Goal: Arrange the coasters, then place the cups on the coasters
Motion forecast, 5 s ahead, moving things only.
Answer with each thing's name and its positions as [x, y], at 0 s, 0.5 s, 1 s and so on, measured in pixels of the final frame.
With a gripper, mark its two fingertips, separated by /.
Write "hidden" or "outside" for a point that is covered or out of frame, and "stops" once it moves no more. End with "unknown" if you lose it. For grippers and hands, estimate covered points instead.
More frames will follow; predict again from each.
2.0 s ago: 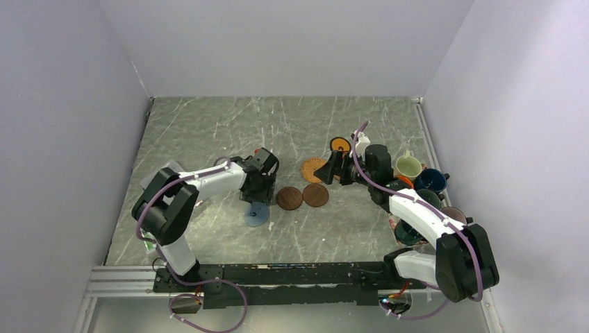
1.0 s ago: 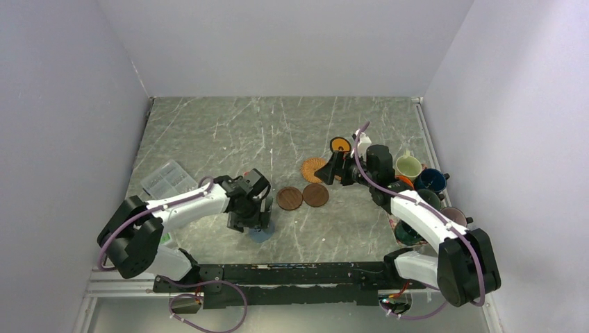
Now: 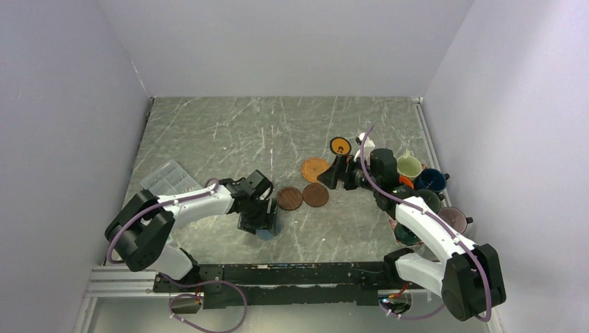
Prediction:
blue round coaster: [267, 228] [279, 223] [282, 222] [291, 220] [297, 218] [297, 218] [297, 218] [297, 218] [296, 218] stops
clear plastic box: [169, 182] [169, 182] [169, 182] [169, 182] [169, 182] [179, 196] [183, 201] stops
robot's left gripper: [255, 232]/[275, 234] [269, 228]/[286, 230] [273, 227]/[290, 231] [283, 227]/[300, 231] [281, 224]/[301, 229] [250, 186]/[274, 189] [218, 155]/[243, 156] [215, 157]/[240, 159] stops
robot's right gripper: [318, 177]/[337, 175] [318, 177]/[337, 175] [318, 177]/[337, 176] [319, 177]/[337, 176] [319, 177]/[338, 176] [307, 204]/[326, 201] [302, 222]/[321, 222] [302, 219]/[321, 221] [294, 217]/[311, 219] [287, 218]/[303, 219] [299, 195]/[322, 195]

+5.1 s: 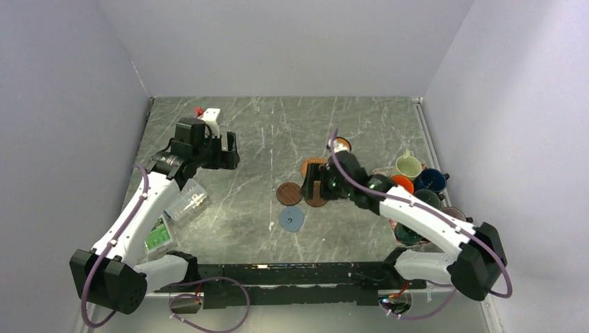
pale green mug: [408, 168] [408, 168] [408, 168] [408, 168] [409, 168] [410, 154] [385, 134] [354, 136] [350, 137] [344, 141] [345, 142]
robot's right gripper: [301, 191]/[325, 191] [365, 148]/[391, 155] [392, 152]/[415, 161] [391, 155]/[411, 163] [393, 163]/[398, 165] [399, 149]/[400, 149] [377, 132]/[378, 132] [345, 135]/[346, 134] [341, 132]/[342, 132] [335, 136]/[336, 136] [336, 137]/[336, 137]

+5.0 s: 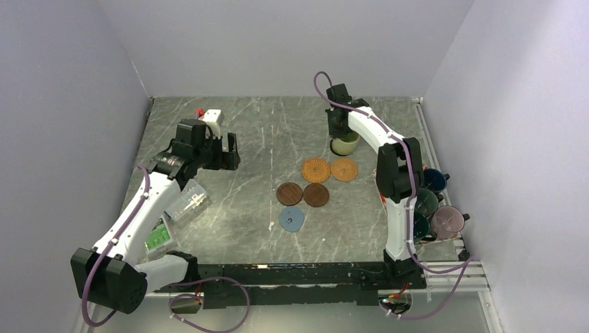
robot's right gripper: [336, 137]/[336, 137] [335, 137]/[336, 137] [335, 136]/[335, 136] [329, 133]/[339, 133] [329, 125]/[348, 125] [378, 155]/[400, 164] [384, 170]/[403, 181] [387, 178]/[392, 180] [386, 177]/[388, 178] [377, 174]/[380, 174] [373, 159]/[389, 166]

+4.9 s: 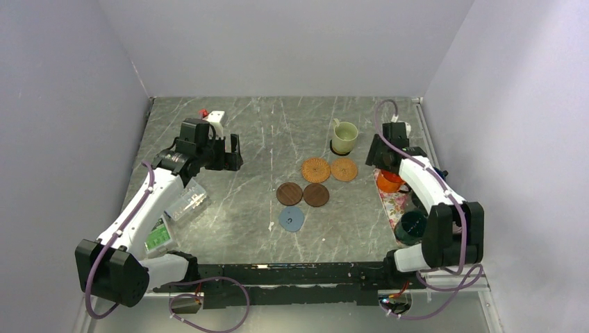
orange mug: [391, 178] [392, 177] [394, 177] [396, 175] [395, 175] [382, 170] [363, 166] [356, 165] [352, 164] stops
robot's right gripper: [371, 162]/[388, 167] [392, 151]/[402, 165] [394, 160]/[402, 173] [390, 163]/[391, 163] [386, 164]/[388, 165] [369, 157]/[370, 158] [353, 158]/[355, 159] [345, 159]/[347, 160] [341, 157]/[343, 157] [339, 158]/[340, 159] [336, 157]/[338, 158]

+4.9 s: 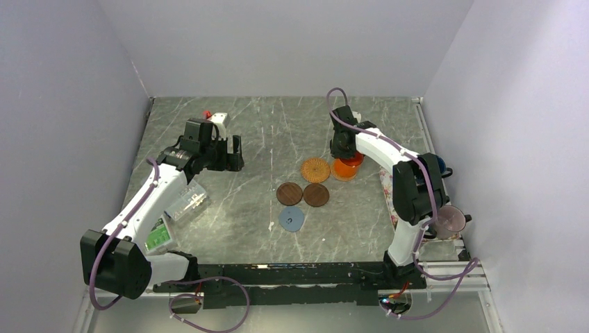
navy blue mug: [432, 168] [432, 168] [432, 168] [432, 168] [429, 170] [427, 171] [426, 172] [423, 174] [420, 173] [389, 145] [337, 140]
robot's right gripper: [337, 157]/[338, 158] [336, 158]/[337, 158] [333, 159]/[338, 159] [328, 154]/[341, 157] [361, 135]/[380, 142] [399, 150]/[418, 160] [411, 156]/[428, 166] [412, 166]/[415, 168] [410, 165]/[412, 165] [390, 135]/[391, 135] [323, 132]/[324, 132]

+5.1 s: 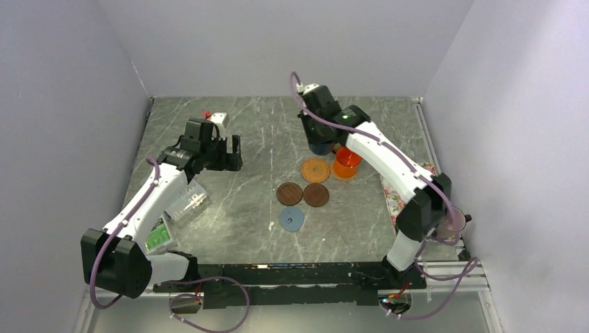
navy blue mug: [321, 142] [306, 154] [310, 157] [315, 162] stops
robot's right gripper: [310, 138]/[312, 138] [294, 153]/[295, 153] [299, 157]/[300, 156] [303, 162]/[304, 162] [303, 164]/[304, 163] [304, 164]/[305, 164] [304, 165]/[306, 164] [303, 166]/[309, 162] [300, 153]/[314, 145] [354, 139]/[382, 143] [410, 178]/[433, 196]

